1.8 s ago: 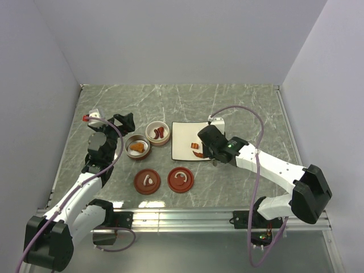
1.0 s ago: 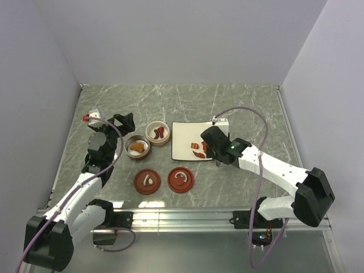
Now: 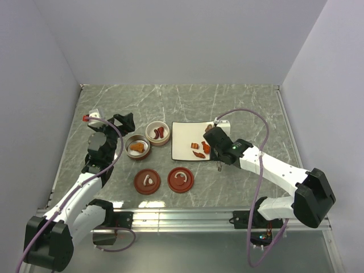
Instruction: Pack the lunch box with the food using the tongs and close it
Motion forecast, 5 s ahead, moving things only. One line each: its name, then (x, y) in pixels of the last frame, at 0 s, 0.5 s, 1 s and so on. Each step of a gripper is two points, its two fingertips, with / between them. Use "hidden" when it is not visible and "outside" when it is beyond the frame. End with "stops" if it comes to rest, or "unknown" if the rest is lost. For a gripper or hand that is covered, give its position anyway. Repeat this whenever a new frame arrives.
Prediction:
metal tongs: (216, 146) (218, 146) (218, 144) (217, 145) (214, 144) (207, 140) (190, 136) (170, 137) (166, 141) stops
brown meat strip: (209, 129) (211, 130) (211, 130) (210, 129) (208, 126) (200, 122) (180, 118) (156, 121) (152, 127) (154, 129) (154, 130)
robot's right gripper: (214, 153)/(219, 153) (216, 154)/(220, 153) (213, 153)/(224, 153) (214, 153)/(220, 153) (215, 152)/(219, 152) (208, 147)/(212, 146) (191, 143)/(194, 142) (173, 145)/(176, 144) (169, 148)/(172, 146) (170, 149)/(174, 147) (169, 148)/(179, 144)

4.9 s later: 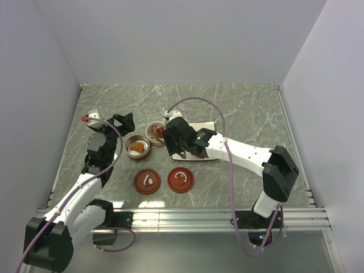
metal tongs: (167, 140) (173, 139) (191, 144) (201, 154) (200, 157) (200, 158) (196, 155) (185, 146) (173, 140) (169, 139) (170, 138)
striped pork belly cube: hidden hidden hidden (195, 146) (194, 146) (192, 146) (189, 142) (176, 133) (165, 127) hidden hidden
robot's right gripper: (169, 148)/(179, 144) (170, 143)/(181, 138) (191, 150)/(202, 147) (201, 161)/(212, 159) (198, 163)/(208, 162) (198, 165)/(205, 163) (199, 166)/(203, 165) (186, 150)/(190, 148) (171, 144)/(175, 142) (169, 144)/(176, 141) (170, 144)/(179, 139)

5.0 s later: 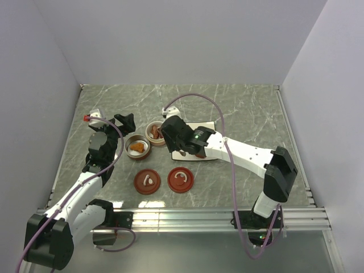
metal tongs: (170, 138) (194, 147) (204, 159) (208, 167) (207, 168) (197, 162) (179, 149) (164, 150) (151, 155) (149, 154) (156, 150)
red-brown chicken wing: (198, 154) hidden (198, 154) (199, 154) (199, 154) (188, 146) (168, 134) (151, 139) (137, 148) (134, 149) (133, 152)
robot's right gripper: (170, 144)/(179, 139) (192, 155)/(201, 152) (202, 169)/(210, 167) (205, 174)/(212, 173) (206, 175)/(212, 174) (199, 172)/(203, 171) (181, 153)/(185, 151) (163, 153)/(166, 151) (154, 160)/(157, 157) (150, 162)/(156, 155) (156, 158)/(163, 151)

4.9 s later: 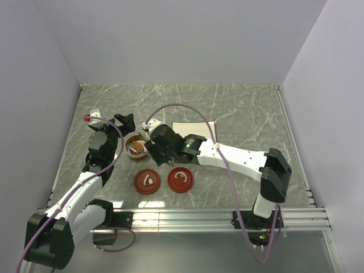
metal tongs: (152, 150) (181, 148) (205, 157) (212, 162) (210, 163) (204, 158) (189, 145) (165, 146) (149, 153) stops
red-orange drumstick: hidden hidden (206, 147) (206, 147) (203, 146) (197, 143) (179, 129) (153, 134) (137, 144) (135, 147) (136, 148)
robot's right gripper: (154, 158)/(161, 152) (185, 155)/(194, 152) (206, 163)/(215, 162) (209, 168)/(218, 167) (210, 172)/(216, 171) (205, 164)/(210, 163) (191, 150)/(196, 149) (166, 152)/(171, 149) (153, 158)/(157, 155) (152, 162)/(156, 158) (150, 163)/(158, 157)

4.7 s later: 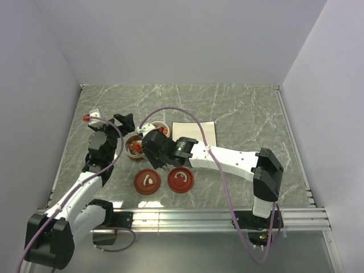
metal tongs: (148, 155) (149, 153) (164, 153) (191, 153) (212, 157) (219, 163) (219, 163) (218, 163) (216, 162) (224, 155) (231, 140)
robot's right gripper: (152, 162)/(156, 159) (150, 163)/(159, 155) (155, 155)/(166, 148) (179, 149)/(191, 144) (206, 143)/(219, 142) (207, 159)/(221, 158) (206, 174)/(222, 175) (204, 178)/(221, 179) (211, 176)/(218, 177) (222, 173)/(226, 174) (229, 150)/(234, 151)

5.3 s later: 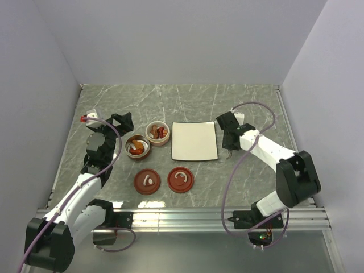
robot's left gripper: (112, 118)/(129, 113) (112, 118)/(129, 113) (112, 118)/(129, 113) (112, 118)/(129, 113) (124, 130)/(141, 125) (139, 165)/(158, 161) (135, 172)/(152, 168) (139, 171)/(154, 168) (141, 174)/(152, 172) (145, 175)/(150, 175) (148, 174)/(148, 174)
robot's right gripper: (229, 146)/(233, 147) (231, 151)/(237, 152) (226, 146)/(242, 148) (226, 121)/(244, 124) (212, 121)/(229, 119) (206, 123)/(220, 120) (204, 126)/(218, 122) stops

